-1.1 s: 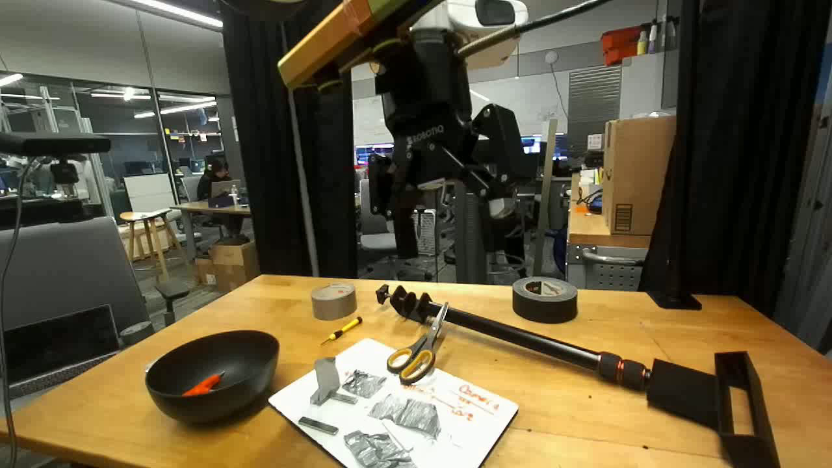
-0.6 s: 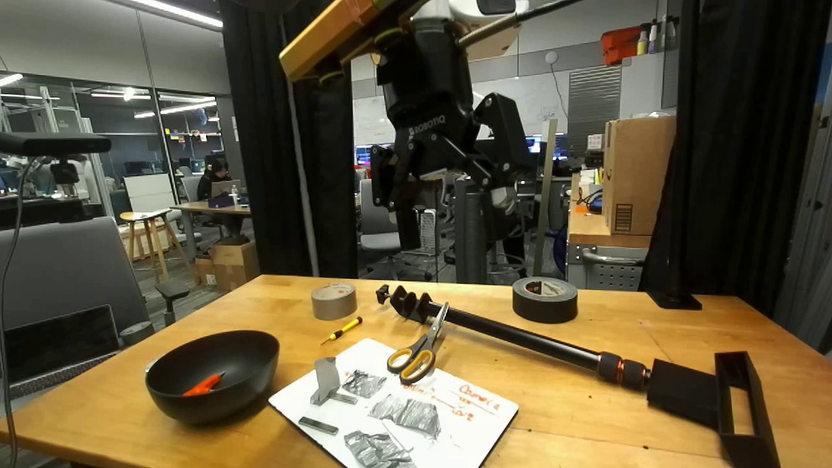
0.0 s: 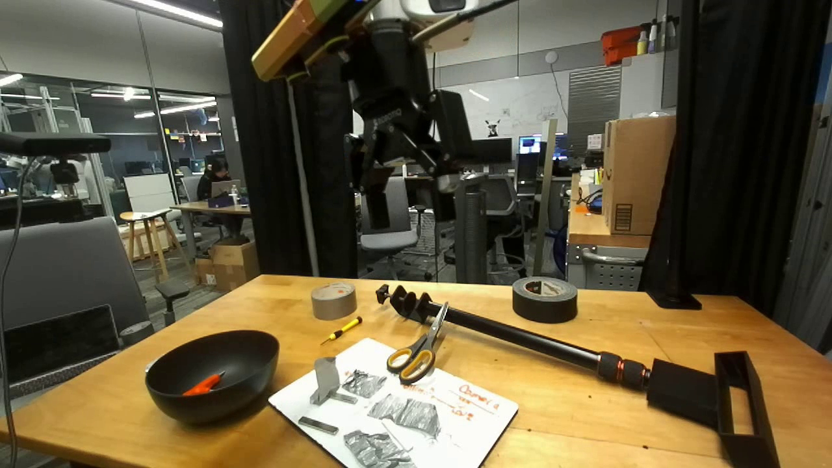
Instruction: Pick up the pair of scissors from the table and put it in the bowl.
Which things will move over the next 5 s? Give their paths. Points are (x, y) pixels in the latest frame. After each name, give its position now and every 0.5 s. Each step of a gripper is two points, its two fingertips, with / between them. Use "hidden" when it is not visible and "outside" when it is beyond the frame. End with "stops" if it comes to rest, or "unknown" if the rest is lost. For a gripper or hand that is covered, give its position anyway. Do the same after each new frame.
scissors with yellow and grey handles: (419, 351) (419, 351) (419, 351) (419, 351) (419, 351) (419, 351) (419, 353) (418, 351) (416, 344) (400, 315) (359, 291)
gripper: (448, 220)/(386, 229) (390, 214)/(353, 213) (434, 269)/(398, 258) (448, 309)/(413, 297) (449, 329)/(414, 316) (452, 345)/(416, 330) (452, 352)/(429, 342) (446, 350)/(442, 348) (447, 338)/(443, 337) (435, 295)/(431, 295) (406, 275)/(401, 275)

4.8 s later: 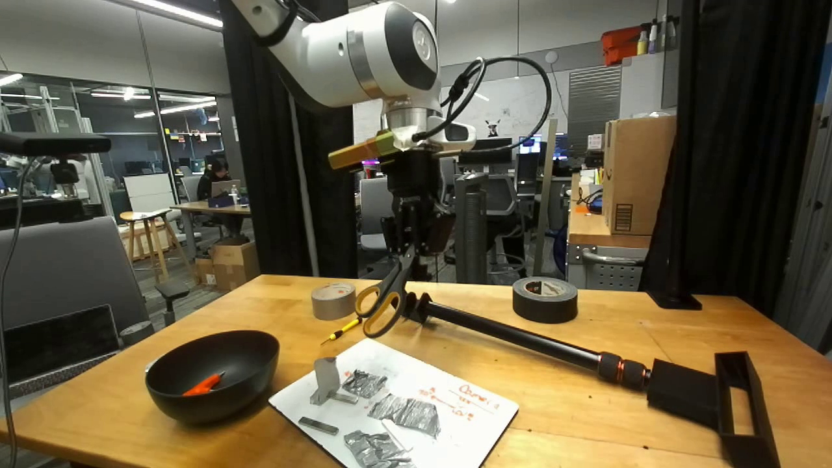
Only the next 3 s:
scissors with yellow and grey handles: (385, 299) (318, 280) (238, 270) (213, 300) (202, 320) (202, 325) (227, 371)
gripper: (422, 281)/(418, 281) (361, 265)/(357, 264) (283, 259)/(281, 258) (256, 289)/(255, 287) (250, 312)/(249, 310) stops

